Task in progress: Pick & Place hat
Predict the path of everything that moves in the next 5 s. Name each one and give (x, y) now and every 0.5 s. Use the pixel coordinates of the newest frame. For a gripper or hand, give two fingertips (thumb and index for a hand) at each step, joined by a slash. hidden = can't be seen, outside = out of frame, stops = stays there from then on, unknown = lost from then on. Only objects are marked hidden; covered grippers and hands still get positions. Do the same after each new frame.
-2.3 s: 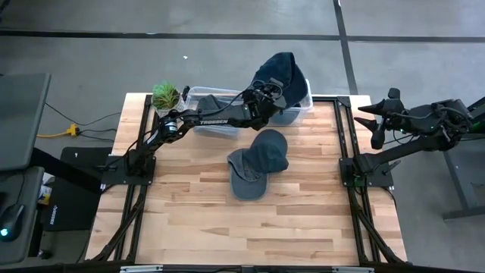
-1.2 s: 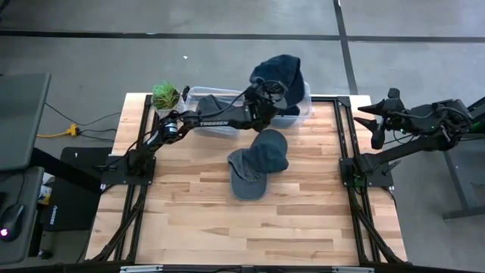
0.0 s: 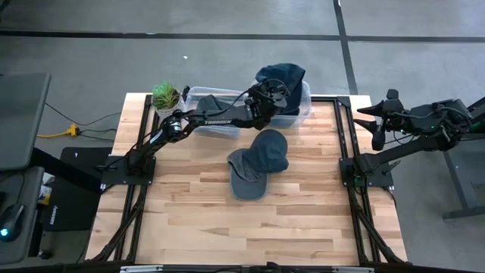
dark navy baseball cap: (281, 87) (283, 89) (285, 91) (286, 92) (286, 92) (285, 93) (283, 94) (280, 96) stops
robot's left gripper: (268, 82)/(270, 81) (265, 82)/(271, 80) (275, 87)/(282, 87) (274, 84)/(286, 86) (272, 82)/(284, 85) (270, 82)/(281, 85) (278, 91)/(278, 91) (269, 98)/(270, 98) (264, 98)/(264, 98) (269, 99)/(270, 100) (263, 98)/(273, 104)

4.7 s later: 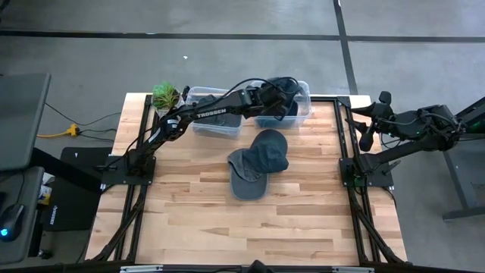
robot's left gripper: (268, 97)/(274, 100) (261, 98)/(273, 104) (258, 90)/(271, 93) (253, 75)/(264, 76) (257, 70)/(266, 74) (259, 72)/(267, 77) (259, 72)/(267, 77) (262, 80)/(270, 86) (265, 84)/(266, 84) (265, 84)/(265, 84) (271, 81)/(271, 81)

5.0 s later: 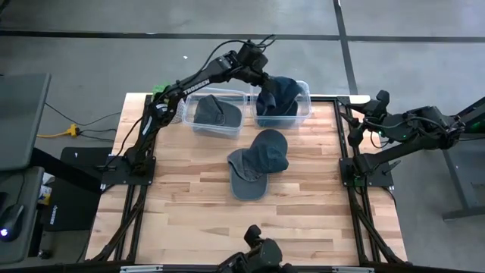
hand on the left: outside outside outside outside (251, 270)/(241, 264) (250, 269)/(239, 259) (249, 268)/(237, 254) (249, 267)/(236, 251) (248, 267)/(236, 251) (245, 267)/(232, 252) (241, 267)/(228, 252)
robot's left gripper: (271, 81)/(271, 81) (269, 81)/(269, 81) (256, 89)/(256, 89) (258, 94)/(258, 94) (258, 96)/(259, 97) (255, 85)/(260, 95) (255, 85)/(260, 95) (254, 86)/(259, 96) (254, 86)/(259, 96) (252, 85)/(257, 95) (248, 80)/(254, 91)
robot's right gripper: (339, 113)/(345, 106) (339, 113)/(345, 105) (331, 111)/(338, 103) (312, 113)/(317, 105) (291, 95)/(295, 87) (283, 92)/(286, 83) (279, 89)/(282, 80) (282, 89)/(286, 81) (284, 92)/(287, 85) (285, 89)/(286, 87) (285, 86)/(285, 86)

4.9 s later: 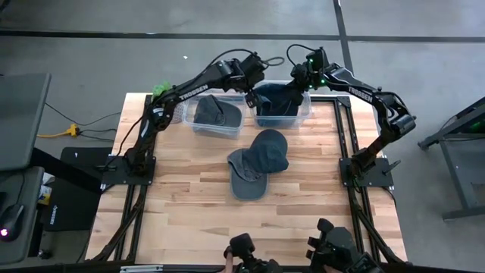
hand on the left: (243, 268)/(230, 253) (233, 264)/(220, 249) (223, 261)/(210, 246) (213, 258)/(200, 243) (213, 258)/(201, 243) (213, 258)/(201, 244) (213, 258)/(201, 244) (213, 258)/(201, 244) (214, 258)/(201, 245) (214, 259)/(202, 246) outside
hand on the right: (326, 267)/(336, 254) (328, 265)/(337, 252) (330, 263)/(338, 250) (332, 262)/(339, 248) (305, 255)/(308, 240) (300, 252)/(302, 235) (301, 251)/(304, 234) (307, 255)/(311, 239) (314, 259)/(318, 244) (320, 263)/(325, 248) outside
robot's left gripper: (249, 82)/(254, 92) (244, 73)/(251, 84) (231, 70)/(238, 80) (231, 67)/(237, 76) (231, 67)/(237, 76) (231, 68)/(237, 77) (231, 68)/(237, 77) (231, 69)/(237, 77) (231, 69)/(238, 77) (231, 69)/(238, 78) (234, 72)/(240, 80)
robot's right gripper: (285, 86)/(285, 86) (285, 86)/(285, 86) (289, 73)/(289, 73) (286, 75)/(286, 75) (273, 88)/(273, 88) (267, 86)/(267, 82) (268, 89)/(269, 79) (270, 87)/(271, 77) (274, 84)/(275, 74) (276, 86)/(277, 76) (282, 85)/(283, 74)

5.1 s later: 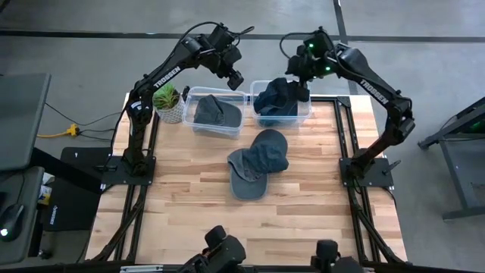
robot's left gripper: (235, 73)/(241, 81) (244, 98)/(249, 104) (255, 114)/(260, 121) (256, 123)/(262, 132) (261, 143)/(267, 153) (260, 146)/(265, 156) (258, 145)/(262, 156) (248, 145)/(252, 156) (238, 143)/(242, 154) (236, 143)/(240, 154) (237, 129)/(242, 140)
robot's right gripper: (283, 85)/(285, 74) (294, 93)/(294, 84) (299, 107)/(298, 98) (303, 124)/(302, 115) (303, 150)/(301, 141) (292, 157)/(292, 147) (286, 164)/(287, 156) (281, 166)/(283, 159) (277, 164)/(278, 157) (277, 163)/(277, 162) (279, 162)/(279, 162)

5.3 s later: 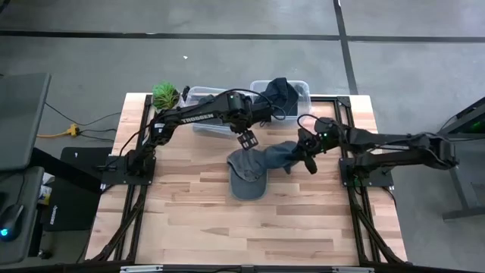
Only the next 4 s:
blue baseball cap: (280, 155) (291, 134) (301, 116) (303, 111) (305, 105) (306, 103) (307, 103) (308, 99) (309, 95)
robot's left gripper: (238, 125)/(244, 136) (242, 122)/(248, 132) (263, 99)/(269, 111) (280, 89)/(286, 102) (286, 88)/(291, 102) (289, 89)/(292, 97) (295, 93)/(295, 93) (296, 96)/(296, 96) (296, 91)/(296, 91)
robot's right gripper: (284, 158)/(284, 158) (295, 138)/(295, 138) (311, 118)/(311, 118) (316, 100)/(316, 100) (309, 101)/(309, 101) (305, 102)/(305, 102) (305, 101)/(305, 101) (309, 97)/(309, 89) (312, 93)/(312, 82)

